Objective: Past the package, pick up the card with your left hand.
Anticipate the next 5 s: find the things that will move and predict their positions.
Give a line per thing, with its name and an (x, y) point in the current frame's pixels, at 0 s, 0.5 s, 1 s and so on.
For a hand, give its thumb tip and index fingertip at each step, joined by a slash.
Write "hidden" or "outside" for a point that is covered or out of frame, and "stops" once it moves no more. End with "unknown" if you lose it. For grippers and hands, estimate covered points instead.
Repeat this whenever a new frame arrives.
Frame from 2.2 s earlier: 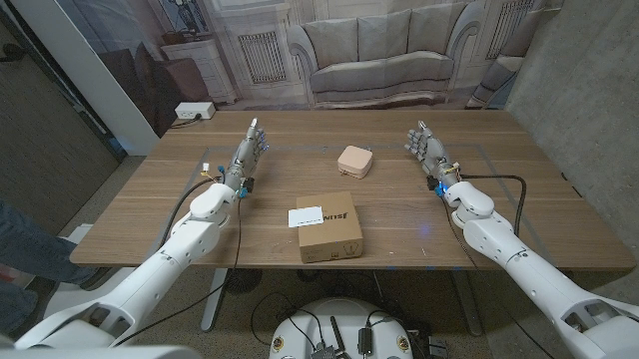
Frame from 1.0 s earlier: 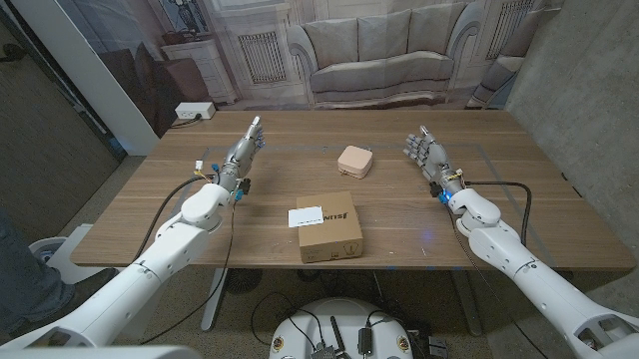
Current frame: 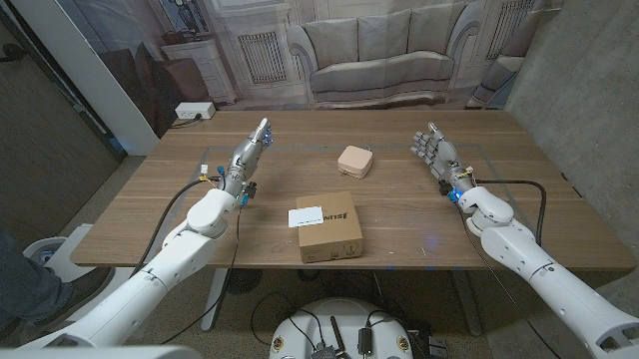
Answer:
left robot hand: (266, 119)/(270, 126) (262, 121)/(266, 124) (255, 125)/(260, 124) (253, 131)/(256, 129) (252, 138)/(254, 134) (250, 142)/(250, 136) (248, 147)/(248, 138) (246, 152)/(245, 140) (245, 158)/(244, 144) (245, 164)/(242, 149) (245, 171)/(239, 154)
right robot hand: (431, 124)/(416, 133) (438, 125)/(424, 135) (441, 128)/(427, 138) (444, 132)/(430, 141) (446, 136)/(433, 144) stops

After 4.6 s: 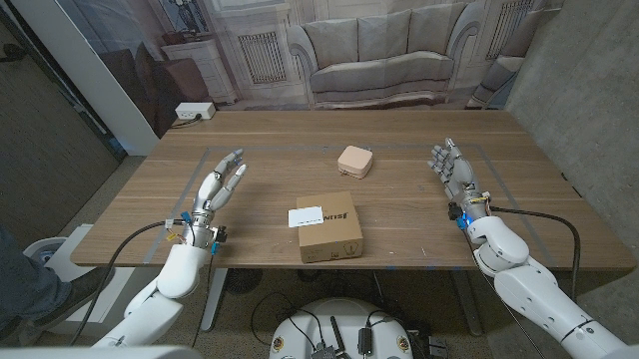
left robot hand: (245, 166)/(242, 151) (245, 172)/(238, 155) (247, 178)/(237, 158) (251, 183)/(239, 160) (256, 189)/(241, 162) (261, 195)/(246, 167) (262, 200)/(248, 170) (262, 204)/(250, 173) (262, 209)/(252, 177) (262, 212)/(255, 181) (265, 212)/(262, 181)
right robot hand: (448, 139)/(435, 147) (449, 139)/(437, 147) (450, 141)/(438, 149) (450, 144)/(438, 152) (451, 145)/(439, 153) (454, 144)/(441, 152) (458, 141)/(444, 149) (465, 138)/(450, 146) (477, 133)/(461, 142) (489, 129)/(472, 138) (497, 128)/(479, 138)

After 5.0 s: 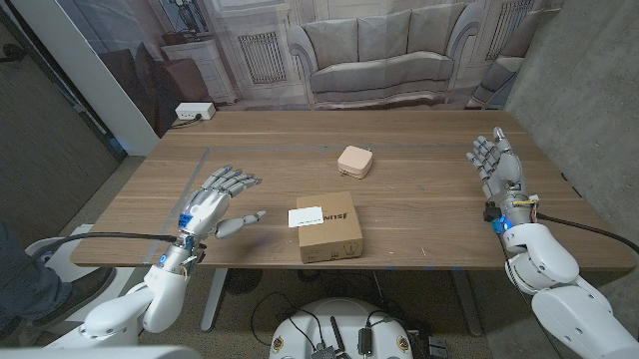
left robot hand: (265, 212)/(262, 181) (269, 216)/(267, 184) (270, 219)/(271, 187) (272, 222)/(276, 189) (272, 223)/(280, 191) (273, 223)/(282, 193) (275, 221)/(286, 196) (278, 220)/(290, 200) (282, 222)/(293, 202) (285, 224)/(296, 205) (288, 224)/(298, 207)

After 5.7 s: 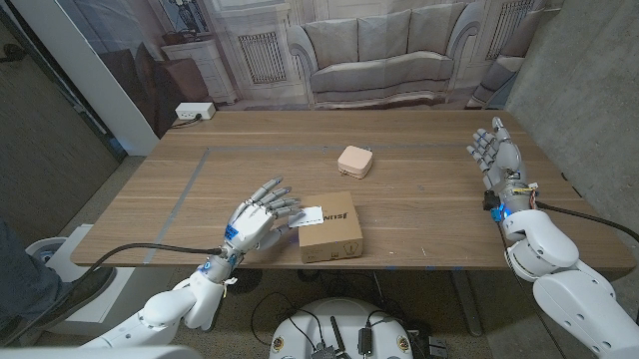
white card: (306, 216) (305, 218) (305, 219) (304, 221) (302, 219) (298, 213) (296, 207) (294, 201) (294, 193) (294, 185) (294, 178)
left robot hand: (293, 225)/(302, 210) (295, 223)/(301, 213) (298, 221)/(301, 215) (297, 221)/(300, 216) (293, 219)/(297, 214) (288, 212)/(295, 208) (285, 206)/(294, 202) (284, 200)/(293, 196) (284, 191)/(293, 187) (284, 182)/(293, 179) (284, 175)/(293, 171)
right robot hand: (496, 118)/(479, 130) (496, 118)/(478, 130) (495, 119)/(477, 131) (494, 116)/(476, 128) (493, 113)/(475, 126) (494, 113)/(475, 126) (497, 114)/(478, 126) (500, 114)/(481, 126) (508, 115)/(488, 126) (516, 116)/(495, 127) (522, 117)/(500, 127)

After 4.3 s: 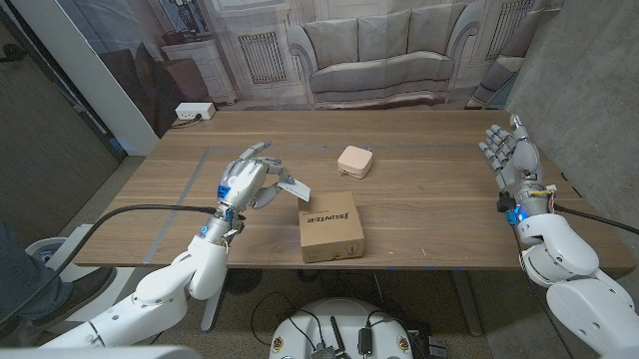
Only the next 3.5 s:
white card: (294, 187) (294, 180) (294, 173) (293, 165) (292, 154) (290, 140) (287, 123) (286, 112)
left robot hand: (284, 185)/(293, 182) (284, 178)/(293, 174) (284, 170)/(293, 167) (284, 161)/(292, 158) (283, 148)/(291, 146) (280, 134)/(289, 132) (277, 116)/(286, 115) (276, 105)/(285, 104)
right robot hand: (514, 116)/(493, 127) (520, 116)/(498, 127) (526, 117)/(503, 127) (530, 118)/(506, 128) (532, 120)/(507, 128) stops

